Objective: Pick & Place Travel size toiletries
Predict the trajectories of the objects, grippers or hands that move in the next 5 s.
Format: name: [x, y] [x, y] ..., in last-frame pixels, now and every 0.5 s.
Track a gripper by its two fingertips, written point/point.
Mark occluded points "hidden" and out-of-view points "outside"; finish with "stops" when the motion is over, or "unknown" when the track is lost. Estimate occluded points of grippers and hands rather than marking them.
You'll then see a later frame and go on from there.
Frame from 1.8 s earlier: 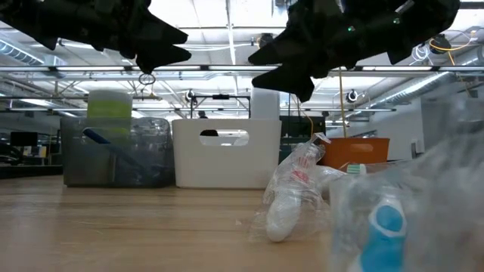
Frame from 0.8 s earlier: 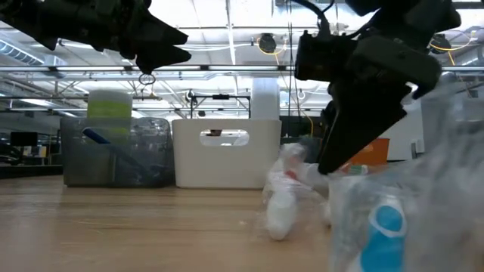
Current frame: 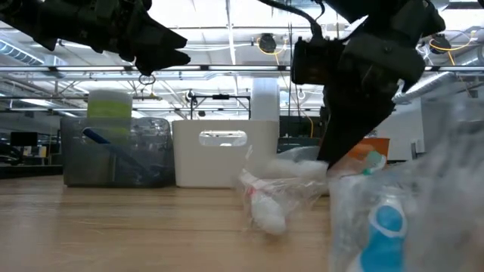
white soft packet: [304, 171] [292, 70] [234, 91] [236, 129] [233, 141] [233, 142] stops
white soft packet: hidden hidden hidden hidden hidden hidden hidden hidden hidden [450, 38] [333, 32]
wrapped red toothbrush: [262, 201] [251, 202] stops
green and white toothbrush: [361, 175] [325, 196] stops
robot's left gripper: [192, 59]/[188, 45] [192, 59]/[188, 44] [192, 59]/[188, 45] [192, 60]/[188, 46] [191, 63]/[187, 49] [191, 64]/[187, 50] [191, 64]/[187, 49] [191, 65]/[188, 50] [190, 66]/[188, 51] [189, 70]/[187, 55] [187, 77]/[184, 63]
robot's right gripper: [321, 163]/[320, 164] [297, 66]/[297, 66] [240, 83]/[240, 83] [239, 138]/[239, 138] [237, 132]/[239, 135] [238, 56]/[240, 73] outside outside outside outside outside

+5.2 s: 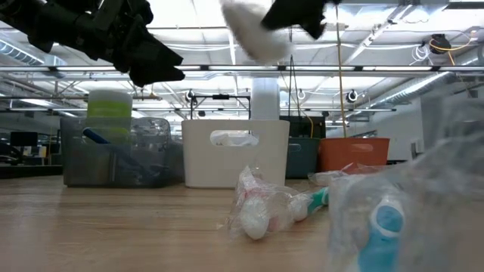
white soft packet: [233, 145] [233, 146] [233, 148] [233, 148] [233, 148] [229, 148] [219, 148] stops
white soft packet: [256, 29] [239, 108] [236, 138] [236, 138] [236, 138] [231, 138] [219, 138] stops
wrapped light blue toothbrush: [354, 179] [354, 179] [354, 179] [354, 179] [355, 179] [352, 162] [342, 118] [302, 29] [321, 23] stops
white plastic bin: [235, 153] [235, 153] [235, 153] [235, 153] [235, 153] [232, 153] [222, 153] stops
robot's left gripper: [187, 77]/[184, 63] [185, 80]/[183, 67] [185, 82]/[182, 69] [183, 85]/[180, 72] [184, 84]/[181, 71] [183, 84]/[181, 71] [184, 82]/[182, 68] [198, 45]/[197, 28] [253, 14]/outside outside [323, 16]/outside
robot's right gripper: [270, 24]/[270, 24] [245, 87]/[247, 89] [241, 56]/[245, 74] [347, 99]/[352, 113] [373, 168]/[377, 174] [383, 183]/[385, 185] [353, 122]/[353, 122] [302, 35]/[302, 35] [317, 23]/[317, 24] stops

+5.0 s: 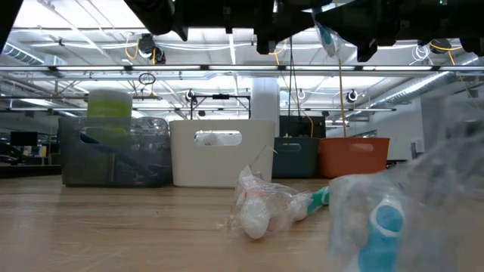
white soft packet: [219, 148] [219, 148] [219, 148] [219, 148] [219, 148] [219, 148] [219, 148] [219, 148] [221, 144] [223, 139] [225, 136]
white soft packet: [219, 138] [219, 138] [219, 138] [219, 138] [219, 138] [219, 138] [219, 138] [219, 138] [222, 134] [226, 128] [227, 126]
wrapped light blue toothbrush: [324, 21] [312, 17] [280, 52] [271, 89] [281, 122] hidden hidden hidden hidden hidden hidden
wrapped red toothbrush: [253, 204] [253, 204] [253, 204] [253, 204] [253, 204] [253, 204] [253, 204] [253, 204] [249, 201] [244, 196] [247, 194]
white plastic bin: [222, 153] [222, 153] [222, 153] [222, 153] [222, 153] [222, 153] [222, 153] [222, 153] [223, 149] [223, 142] [223, 139]
robot's left gripper: [323, 16]/outside outside [278, 37]/[278, 36] [281, 99]/[281, 99] [274, 105]/[283, 95] [269, 89]/[277, 72] [237, 13]/outside [216, 44]/[215, 23] [216, 47]/[215, 25] [215, 50]/[214, 29] [215, 52]/[214, 32]
robot's right gripper: [317, 20]/[317, 21] [319, 18]/[318, 27] [324, 4]/[319, 26] [324, 4]/[319, 23] [324, 5]/[319, 24] [324, 12]/[319, 31] [333, 11]/[322, 33] [328, 30]/[316, 55] [271, 108]/[257, 119] [259, 160]/[242, 159] [295, 175]/[275, 174]

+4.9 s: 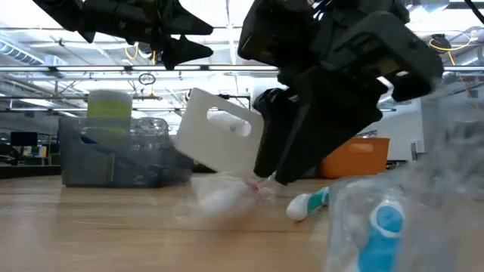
white soft packet: [225, 134] [221, 142] [218, 148] stops
white soft packet: [228, 124] [222, 133] [216, 141] stops
wrapped red toothbrush: [240, 193] [272, 198] [295, 203] [293, 204] [306, 201] [328, 144] [294, 48] [290, 24] [295, 21] [294, 22] [290, 31]
green and white toothbrush: [325, 196] [342, 198] [358, 199] [363, 199] [371, 201] [405, 200] [412, 199] stops
wrapped blue and white toothbrush: [386, 233] [381, 239] [376, 245] [374, 249] [374, 249] [371, 247] stops
white plastic bin: [223, 138] [223, 146] [222, 153] stops
robot's left gripper: [215, 52]/[214, 32] [215, 52]/[214, 32] [215, 52]/[215, 31] [215, 51]/[215, 31] [215, 51]/[215, 31] [215, 51]/[215, 31] [216, 49]/[214, 33] [240, 17]/outside [288, 8]/outside [296, 11]/outside outside
robot's right gripper: [295, 178]/[275, 177] [325, 172]/[301, 172] [387, 151]/[352, 159] [334, 141]/[309, 147] [351, 199]/[330, 196] [338, 171]/[337, 171] [290, 36]/[290, 36] [290, 26]/[290, 27] [290, 19]/[290, 20] [290, 20]/[290, 21] [291, 15]/[292, 22]

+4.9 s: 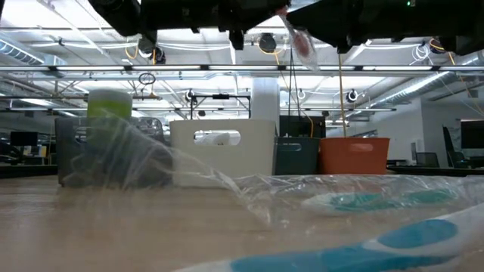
wrapped red toothbrush: [293, 24] [279, 60] [271, 97] [277, 128] hidden hidden hidden hidden hidden hidden hidden
green and white toothbrush: [412, 199] [412, 199] [412, 199] [412, 199] [412, 199] [412, 199] [412, 199] [416, 199] [377, 154] [323, 87] [289, 44]
wrapped blue and white toothbrush: [371, 246] [371, 246] [371, 246] [371, 246] [371, 246] [371, 246] [371, 246] [371, 246] [343, 249] [337, 249] [337, 249]
robot's left gripper: [289, 2]/[289, 1] [262, 19]/[262, 19] [280, 86]/[280, 86] [272, 99]/[281, 92] [258, 72]/[264, 60] [222, 33]/[220, 15] [208, 58]/[208, 41] [206, 65]/[207, 48] [208, 60]/[208, 43] [207, 62]/[210, 49] [247, 50]/[249, 36]
robot's right gripper: [290, 19]/[291, 22] [297, 5]/[300, 19] outside outside outside outside/[312, 12] [447, 117]/[408, 137] [430, 191]/[407, 191] [395, 174]/[393, 174] [302, 42]/[302, 42] [288, 46]/[289, 46]

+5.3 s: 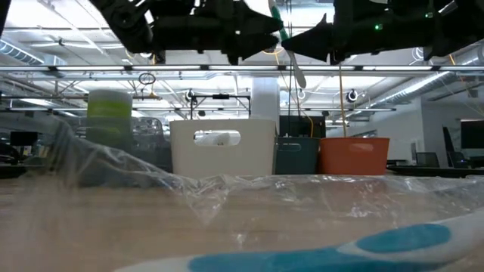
green and white toothbrush: [287, 42] [286, 39] [285, 37] [266, 45] hidden hidden hidden hidden hidden hidden hidden
wrapped blue and white toothbrush: [337, 249] [337, 249] [337, 249] [337, 249] [337, 249] [337, 249] [337, 249] [337, 249] [346, 251] [335, 241] [304, 224]
robot's left gripper: [279, 39]/[283, 25] [287, 31]/[290, 18] [288, 24]/[288, 24] [268, 21]/[268, 21] [264, 78]/[264, 78] [272, 96]/[278, 90] [268, 58]/[275, 45] [247, 40]/[254, 27] [254, 30]/[261, 13] [252, 31]/[260, 15] [249, 43]/[257, 29]
robot's right gripper: [285, 45]/[286, 46] [284, 41]/[284, 42] [284, 44]/[285, 45] [286, 39]/[287, 50] [298, 17]/[299, 29] [299, 24]/[299, 36] [309, 27]/[303, 40] [385, 18]/[347, 50] outside/[423, 164] outside/[471, 198] [445, 211]/[425, 210]

